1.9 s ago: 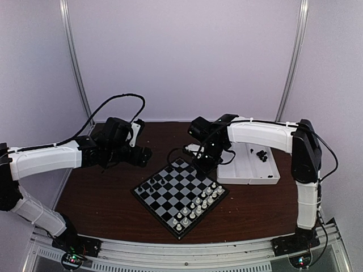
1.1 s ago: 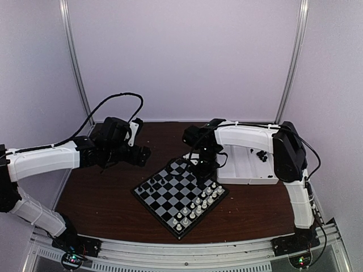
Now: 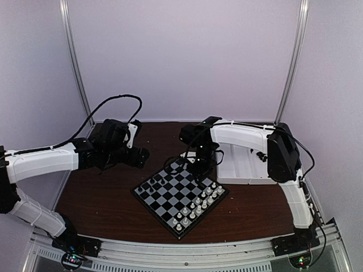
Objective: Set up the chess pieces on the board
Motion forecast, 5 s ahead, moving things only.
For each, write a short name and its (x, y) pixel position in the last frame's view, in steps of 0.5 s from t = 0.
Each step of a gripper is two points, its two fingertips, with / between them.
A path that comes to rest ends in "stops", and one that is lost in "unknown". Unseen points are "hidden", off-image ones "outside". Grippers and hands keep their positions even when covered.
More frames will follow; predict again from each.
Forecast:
black chess pawn: (201, 185) (204, 188) (206, 190) (207, 191) (207, 190) stops
right gripper: (197, 182)/(202, 182) (199, 185)/(204, 185) (200, 183)/(205, 181) (202, 183)/(207, 181) (205, 187)/(210, 185) (205, 188)/(211, 186) (205, 189)/(211, 186) (204, 186)/(210, 184) (203, 183)/(208, 181) (205, 185)/(211, 183) (207, 187)/(213, 184)

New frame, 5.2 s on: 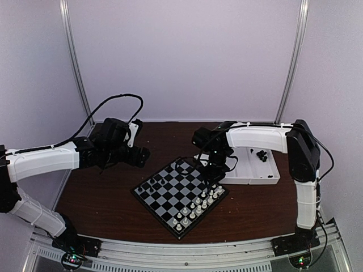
right gripper: (208, 188)/(213, 185) (207, 189)/(213, 187) (207, 190)/(213, 188) (205, 190)/(212, 187) (202, 186)/(209, 184) (204, 182)/(211, 180) (208, 179)/(215, 178) (209, 185)/(215, 183) (208, 189)/(215, 187) stops

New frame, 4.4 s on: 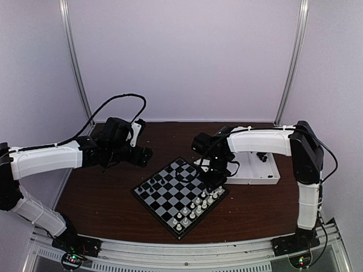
black chess pawn: (208, 190) (209, 190) (210, 190) (208, 187) (206, 183) (203, 179) (202, 177) (200, 175) (199, 173) (198, 171) (192, 164)
left gripper: (151, 151)/(146, 164) (151, 151)/(146, 164) (151, 151)/(146, 164) (151, 151)/(146, 164) (151, 151)/(146, 164) (151, 151)/(146, 164) (151, 150)/(146, 164) (151, 149)/(146, 163) (152, 149)/(146, 163) (154, 149)/(148, 163) (155, 147)/(155, 162)
right gripper: (208, 192)/(214, 190) (208, 192)/(213, 190) (209, 191)/(212, 190) (207, 188)/(210, 187) (204, 184)/(207, 183) (202, 179)/(205, 179) (200, 177)/(203, 177) (199, 175)/(202, 175) (197, 172)/(201, 174) (196, 170)/(199, 172) (190, 163)/(193, 165)

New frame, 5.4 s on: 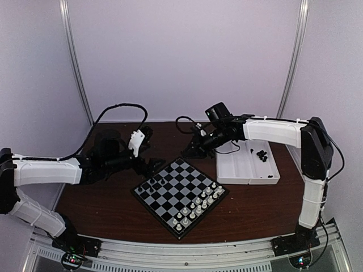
black chess pawn: (183, 155) (175, 142) (171, 142) (170, 140) (170, 141) (171, 143) (170, 149) (171, 184) (167, 191) stops
left gripper: (154, 146)/(165, 162) (162, 142)/(174, 163) (168, 135)/(177, 154) (170, 137)/(177, 150) (172, 140)/(175, 146) (173, 141)/(174, 144) (170, 146)/(171, 149) (167, 157)/(167, 159) (165, 164)/(164, 166) (164, 173)/(161, 174) (164, 179)/(160, 181)
right gripper: (182, 153)/(184, 156) (174, 140)/(175, 143) (171, 140)/(172, 144) (170, 139)/(170, 143) (170, 139)/(171, 144) (173, 139)/(175, 146) (183, 141)/(186, 148) (194, 147)/(197, 151) (198, 154)/(201, 157) (215, 149)/(220, 155) (234, 144)/(240, 152)

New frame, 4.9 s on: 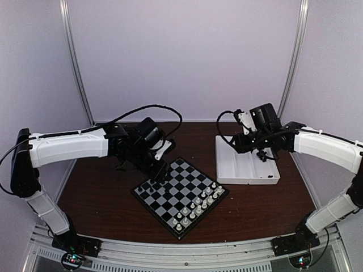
tall black chess piece: (260, 154) (260, 154) (260, 154) (260, 154) (257, 153) (249, 149) (241, 145) (232, 141) (222, 137) (215, 134) (213, 135)
left gripper: (163, 181)/(159, 182) (172, 171)/(166, 173) (172, 170)/(166, 172) (172, 168)/(167, 171) (177, 166)/(171, 169) (189, 158)/(180, 166) (202, 151)/(190, 162) (209, 147)/(199, 158) (214, 144)/(206, 154) (218, 142)/(212, 150) (215, 140)/(212, 147)
right gripper: (230, 143)/(237, 152) (253, 149)/(259, 152) (257, 153)/(263, 155) (259, 156)/(264, 158) (255, 154)/(259, 155) (248, 148)/(250, 151) (240, 143)/(241, 147) (231, 139)/(232, 143) (221, 135)/(222, 139) (214, 132)/(215, 136) (212, 134)/(213, 138)

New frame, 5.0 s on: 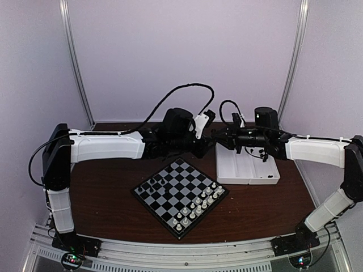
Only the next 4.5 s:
tall black chess piece: (213, 135) (215, 142) (223, 151) (221, 156) (213, 163) (203, 173) (197, 181) (195, 181) (192, 178) (190, 177)
left gripper: (215, 140)/(212, 147) (216, 146)/(213, 151) (220, 153)/(216, 158) (201, 154)/(194, 161) (175, 153)/(167, 163) (159, 152)/(150, 164) (151, 152)/(141, 165) stops
right gripper: (212, 134)/(213, 138) (214, 140)/(215, 144) (222, 149)/(223, 152) (220, 154)/(222, 157) (213, 161)/(215, 164) (203, 171)/(206, 173) (197, 180)/(200, 181) (195, 179)/(199, 181) (193, 178)/(198, 181) (194, 173)/(201, 176)

